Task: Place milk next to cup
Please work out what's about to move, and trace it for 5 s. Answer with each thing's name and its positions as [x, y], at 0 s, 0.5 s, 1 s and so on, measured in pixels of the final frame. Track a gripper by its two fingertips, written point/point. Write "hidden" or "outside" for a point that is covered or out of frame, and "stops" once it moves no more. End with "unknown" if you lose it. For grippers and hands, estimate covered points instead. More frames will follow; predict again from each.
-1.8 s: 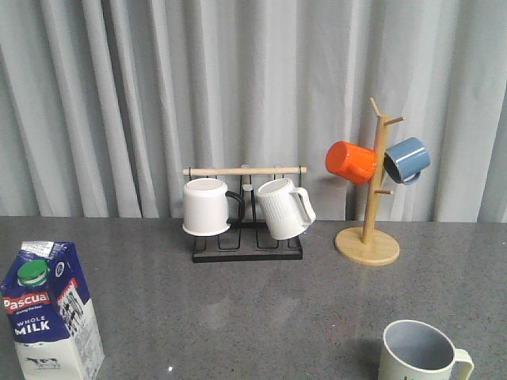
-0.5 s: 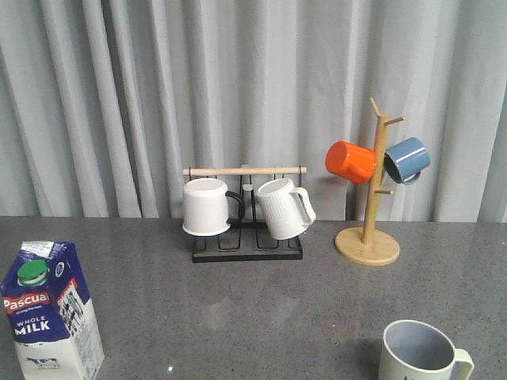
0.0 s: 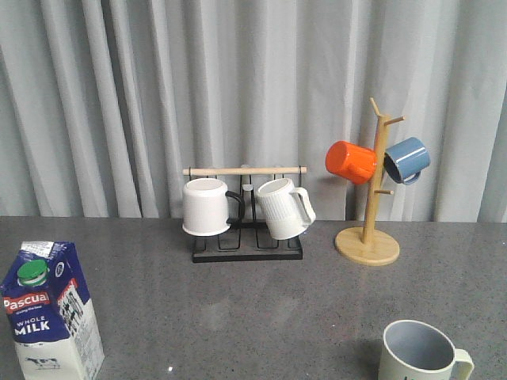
white HOME mug: [422, 366] [422, 366] [422, 366] [422, 366] [416, 361] [409, 355] [396, 340] [357, 317] [302, 329] [294, 339] [291, 335]
robot's right gripper: outside outside outside outside outside outside [443, 362]/[445, 361] [382, 309]/[384, 309] [323, 342]/[324, 341] [316, 354]/[332, 349] [321, 360]/[343, 352]

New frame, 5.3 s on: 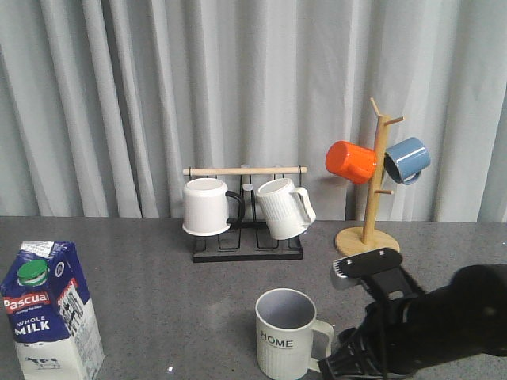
blue and white milk carton: [53, 316] [53, 316] [53, 316] [53, 316] [53, 316] [53, 316] [53, 316] [63, 314] [106, 302] [147, 290] [182, 283]
robot's left gripper: outside outside outside outside outside/[14, 246] outside/[45, 259] [22, 295]/[64, 289] [35, 306]/[62, 301] [152, 231]/[169, 220] [164, 221]/[186, 218] [171, 274]/[193, 275]
robot's right gripper: [334, 363]/[356, 354] outside outside outside stops

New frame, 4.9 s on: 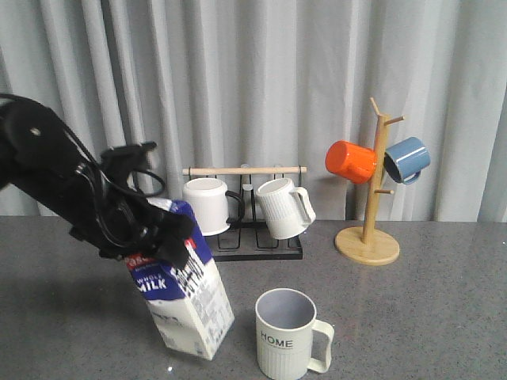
blue and white milk carton: [180, 280] [189, 294] [199, 307] [205, 313] [208, 314] stops
robot's left gripper: [164, 264]/[187, 265] [176, 290]/[198, 291] [183, 297]/[205, 297] [179, 297]/[213, 296] [171, 269]/[207, 269] [132, 191]/[143, 192] [9, 116]/[9, 116] outside outside outside outside

